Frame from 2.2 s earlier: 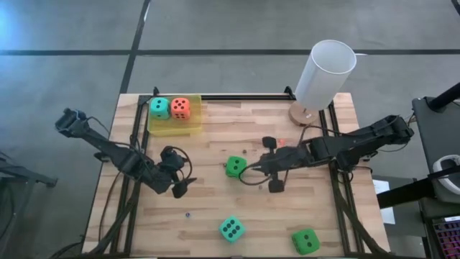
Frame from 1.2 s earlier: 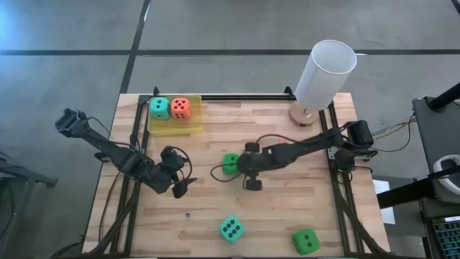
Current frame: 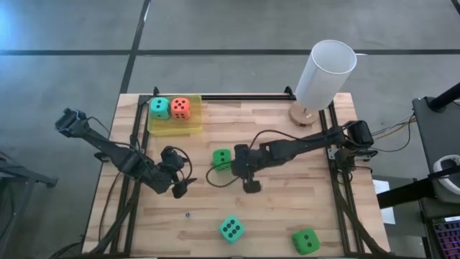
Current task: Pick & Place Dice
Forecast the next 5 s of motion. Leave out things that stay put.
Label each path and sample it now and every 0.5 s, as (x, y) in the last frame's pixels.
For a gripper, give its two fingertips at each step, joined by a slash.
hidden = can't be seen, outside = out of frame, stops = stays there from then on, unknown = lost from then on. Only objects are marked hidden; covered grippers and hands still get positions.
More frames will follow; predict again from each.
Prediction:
green foam die: (222, 160) (220, 157) (218, 154) (217, 151) (215, 147) stops
robot's left gripper: (190, 160)/(197, 178) (190, 161)/(197, 178) (190, 161)/(197, 178) (190, 161)/(197, 178) (192, 161)/(198, 179) (196, 141)/(204, 160) (182, 101)/(196, 114) (178, 97)/(192, 108) (177, 100)/(190, 111) (170, 100)/(182, 111) (169, 100)/(183, 111)
robot's right gripper: (235, 176)/(234, 174) (230, 172)/(229, 171) (227, 162)/(226, 161) (225, 151)/(225, 150) (230, 160)/(230, 159) (244, 171)/(243, 169) stops

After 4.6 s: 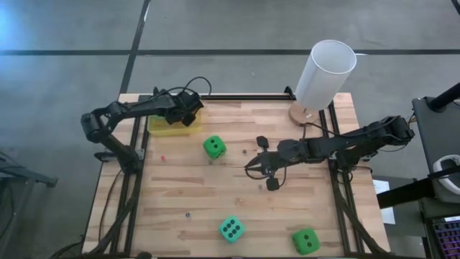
robot's left gripper: (168, 99)/(181, 110) (172, 100)/(186, 109) (176, 97)/(190, 107) (171, 98)/(185, 107) (170, 96)/(183, 106) (176, 97)/(191, 107) (196, 127)/(208, 139) (204, 131)/(215, 144) (212, 136)/(222, 151) stops

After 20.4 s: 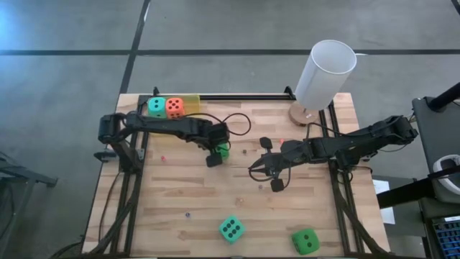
green foam die: (219, 149) (211, 134) (203, 120) (199, 114) (195, 108) (191, 103) stops
robot's left gripper: (215, 141)/(219, 156) (212, 133)/(217, 147) (192, 110)/(203, 123) (181, 103)/(196, 109) (182, 101)/(197, 105) stops

